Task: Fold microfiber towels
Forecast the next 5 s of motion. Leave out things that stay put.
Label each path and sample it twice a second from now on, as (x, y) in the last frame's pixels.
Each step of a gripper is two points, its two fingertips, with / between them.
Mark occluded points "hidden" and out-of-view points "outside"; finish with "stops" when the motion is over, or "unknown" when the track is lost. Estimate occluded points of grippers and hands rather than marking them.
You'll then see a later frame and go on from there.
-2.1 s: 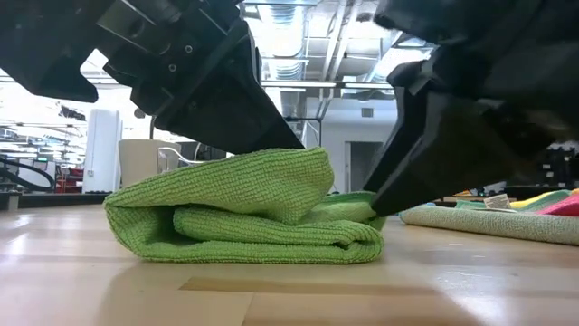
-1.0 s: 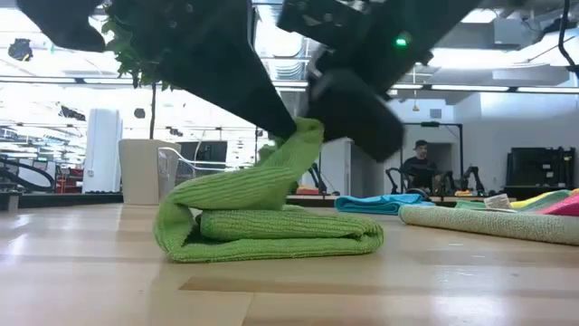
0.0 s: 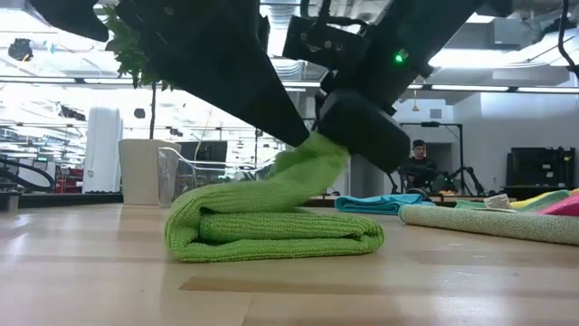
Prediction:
lime green microfiber towel: (270, 212) (274, 218) (279, 224) (283, 230) stops
robot's left gripper: (299, 135)/(299, 142) (253, 126)/(247, 138) (202, 200)/(188, 214) (176, 152)/(172, 156) (235, 132)/(237, 133) (219, 226)/(220, 228) (235, 131)/(236, 131) (230, 220)/(231, 222) (245, 74)/(250, 58) (193, 126)/(208, 90) (182, 214)/(209, 176)
robot's right gripper: (300, 173)/(301, 166) (332, 115)/(333, 110) (290, 149)/(300, 147) (275, 255)/(288, 243) (283, 104)/(296, 103) (293, 227)/(305, 223) (297, 102)/(308, 109) (285, 161)/(296, 167) (398, 72)/(405, 113) (361, 184)/(390, 210) (326, 213)/(361, 236)

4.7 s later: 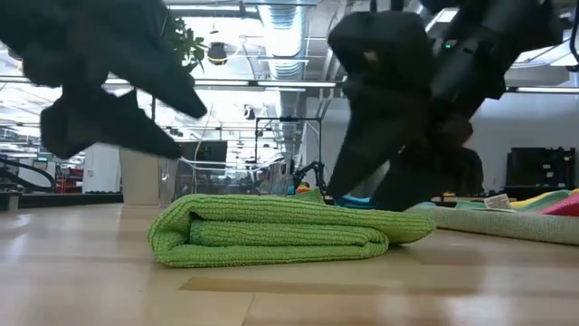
lime green microfiber towel: (284, 230) (282, 230) (280, 230) (279, 230) (284, 227) (284, 210) (307, 166) (338, 129) (353, 136) (363, 153) (373, 170)
robot's left gripper: (181, 155)/(199, 120) (175, 232)/(205, 191) (112, 202)/(152, 150) (149, 250)/(194, 208) (186, 241)/(211, 219) (227, 212)/(227, 212) (274, 141)/(275, 140) (316, 105)/(316, 105) (348, 119)/(348, 119) (359, 151)/(359, 151) (354, 159)/(354, 159)
robot's right gripper: (337, 199)/(370, 227) (326, 221)/(359, 241) (317, 218)/(349, 238) (310, 214)/(342, 235) (302, 214)/(331, 233) (319, 221)/(321, 222) (330, 178)/(332, 179) (353, 141)/(354, 141) (376, 152)/(378, 153) (393, 169)/(395, 168) (390, 186)/(392, 186)

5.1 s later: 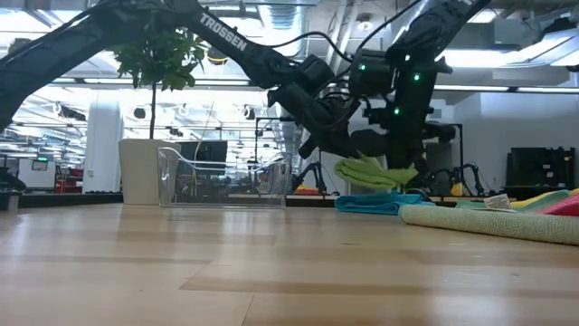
lime green microfiber towel: (375, 174) (381, 181) (383, 193) stops
pink microfiber towel: (563, 206) (563, 206) (563, 206) (563, 206) (563, 206) (563, 206) (563, 206) (562, 206) (561, 204) (561, 198) (558, 173)
robot's left gripper: (355, 157)/(355, 157) (355, 170)/(355, 170) (350, 169)/(358, 164) (343, 127)/(352, 119) (334, 64)/(333, 43) (476, 13)/outside (547, 146)/outside (549, 176)/outside (550, 180)/outside (554, 178)/outside (566, 157)/outside
robot's right gripper: (393, 180)/(395, 179) (398, 186)/(401, 185) (398, 189)/(412, 184) (413, 162)/(430, 156) (487, 114)/(501, 120) outside outside outside outside outside outside

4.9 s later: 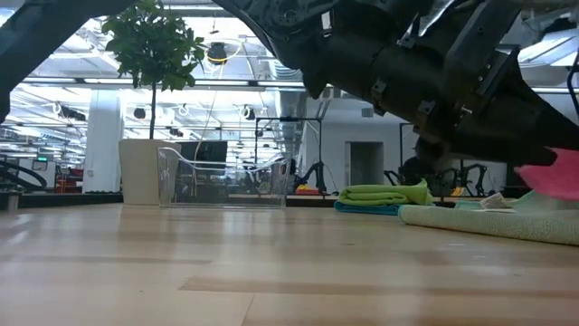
pink microfiber towel: (557, 174) (560, 168) (558, 169) (555, 170) (554, 164) (546, 154) (495, 116) (459, 114) (445, 125) (439, 130) (433, 132)
robot's left gripper: (565, 159)/outside (534, 148)/(560, 150) (537, 151)/(563, 146) (546, 142)/(571, 136) (554, 145)/(575, 141) (542, 167)/(549, 166) (402, 53)/(402, 53) outside outside (228, 1)/(228, 1) (228, 0)/(228, 0)
robot's right gripper: outside outside outside outside outside outside outside/(577, 70) (446, 78)/(434, 93) (452, 177)/(432, 179) (480, 231)/(458, 225) (445, 206)/(425, 206)

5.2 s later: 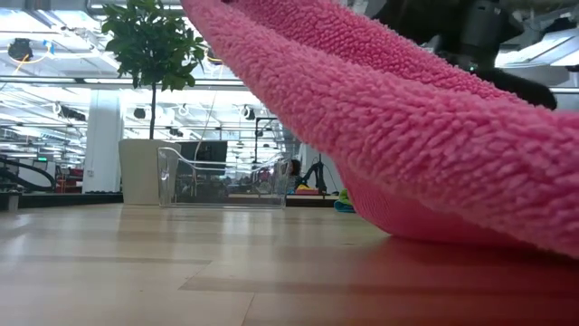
pink microfiber towel: (432, 132) (430, 132) (418, 137) (311, 149) (263, 123) (250, 115) (245, 121) (240, 128) (230, 148) (222, 178) (230, 182)
robot's left gripper: (229, 1)/(229, 1) (229, 2)/(229, 2) (230, 10)/(230, 10) outside (179, 20)/(179, 20) (167, 38)/(167, 38) (192, 39)/(192, 39) (164, 73)/(164, 73) (83, 72)/(83, 72) (110, 124)/(110, 124) (132, 130)/(132, 130)
robot's right gripper: (430, 217)/(411, 215) (417, 238)/(402, 234) (425, 205)/(424, 205) (375, 36)/(375, 36) (348, 27)/(348, 27) (338, 22)/(339, 22) (338, 35)/(338, 35) (362, 44)/(362, 45) (408, 84)/(408, 85) (368, 120)/(368, 120) (380, 140)/(381, 140)

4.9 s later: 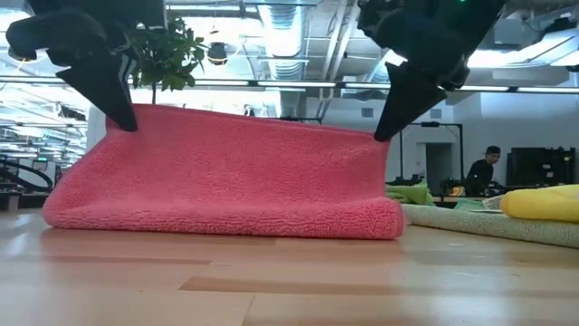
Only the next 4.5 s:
pink microfiber towel: (231, 181) (226, 188) (229, 190) (227, 193) (227, 197) (225, 214) (224, 219) (223, 219) (217, 221) (211, 223)
robot's left gripper: (131, 130)/(131, 130) (123, 149)/(123, 149) (133, 144)/(133, 144) (141, 143)/(141, 143) (150, 152)/(150, 152) (150, 153)/(147, 156) (153, 143)/(150, 148) (133, 159)/(133, 159) (95, 187)/(95, 187) (67, 232)/(67, 232)
robot's right gripper: (380, 140)/(381, 140) (369, 150)/(369, 150) (371, 139)/(372, 139) (378, 167)/(378, 167) (372, 169)/(373, 168) (367, 172)/(370, 170) (346, 160)/(355, 159) (330, 170)/(338, 169) (335, 239)/(343, 235) (338, 243)/(346, 238)

